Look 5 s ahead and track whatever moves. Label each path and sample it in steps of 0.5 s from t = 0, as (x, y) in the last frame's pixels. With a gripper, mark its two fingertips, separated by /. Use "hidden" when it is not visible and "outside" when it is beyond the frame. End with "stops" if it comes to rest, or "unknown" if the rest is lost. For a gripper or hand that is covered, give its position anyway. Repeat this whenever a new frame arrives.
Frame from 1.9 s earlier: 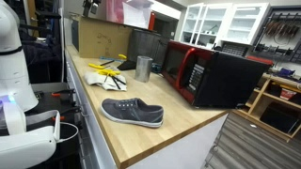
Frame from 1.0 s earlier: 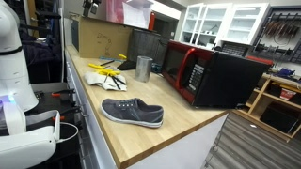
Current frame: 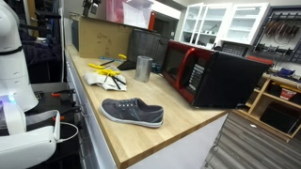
gripper: (94, 14)/(86, 16) (89, 17)/(77, 11) (88, 17)/(75, 12) (88, 17)/(75, 12) (103, 22)/(92, 17) (117, 34)/(105, 29) (125, 40)/(113, 36) (124, 45)/(113, 40) (122, 50)/(111, 46) (114, 59)/(104, 55) (107, 66)/(99, 61)

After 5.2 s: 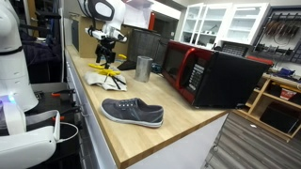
yellow T-handle hex key: (107, 75) (107, 75) (108, 75) (108, 75) (109, 74) (109, 73) (111, 71) (117, 59) (124, 46) (131, 38) (137, 38)
gripper: (107, 69)/(98, 63) (110, 73)/(102, 68) (112, 74)/(104, 69) (110, 74)/(106, 71) (109, 73)/(107, 72) (108, 72)/(107, 71) (110, 66)/(109, 65) (115, 55)/(114, 54) (124, 41)/(123, 40) (130, 33)/(129, 31) (136, 33)/(135, 31)

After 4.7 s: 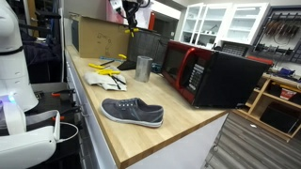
yellow T-handle hex key: (133, 36) (139, 39) (143, 43) (144, 48) (144, 52) (143, 57) (143, 60) stops
gripper: (132, 32)/(131, 30) (138, 34)/(137, 32) (145, 38)/(144, 36) (145, 43)/(145, 41) (144, 50)/(144, 48) (143, 54)/(143, 52) (144, 59)/(143, 52) (145, 57)/(141, 46) (142, 48)/(135, 39) (132, 42)/(123, 35) (126, 39)/(114, 34)

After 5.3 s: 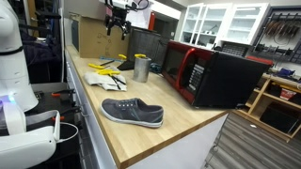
gripper: (123, 40)/(109, 36) (116, 45)/(102, 41) (115, 47)/(101, 42) (115, 44)/(102, 39) (109, 41)/(97, 36) (109, 40)/(98, 34) (112, 41)/(100, 35) (126, 45)/(115, 40) (140, 50)/(129, 46) (144, 51)/(135, 48) (145, 54)/(137, 51)

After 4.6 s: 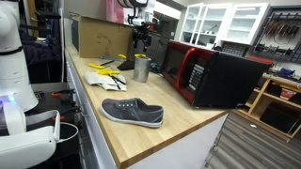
yellow T-handle hex key: (141, 60) (141, 60) (141, 60) (141, 60) (143, 58) (145, 46) (143, 37) (137, 37) (132, 41) (132, 45) (131, 46)
gripper: (144, 52)/(136, 48) (145, 55)/(137, 51) (142, 56)/(137, 54) (140, 56)/(139, 55) (143, 53)/(142, 53) (147, 40)/(145, 40) (143, 31)/(142, 30) (137, 31)/(136, 30) (132, 36)/(131, 35) (132, 41)/(132, 40) (132, 41)/(132, 41)

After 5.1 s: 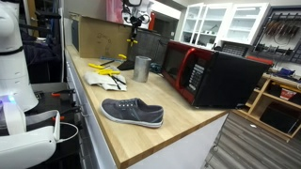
yellow T-handle hex key: (131, 46) (134, 44) (129, 42) (125, 43) (127, 48) (127, 53) (126, 56) (125, 57) stops
gripper: (132, 41)/(132, 40) (135, 40)/(135, 39) (130, 37)/(129, 36) (125, 38)/(125, 37) (128, 43)/(128, 42) (128, 49)/(128, 48) (127, 52)/(127, 51) stops

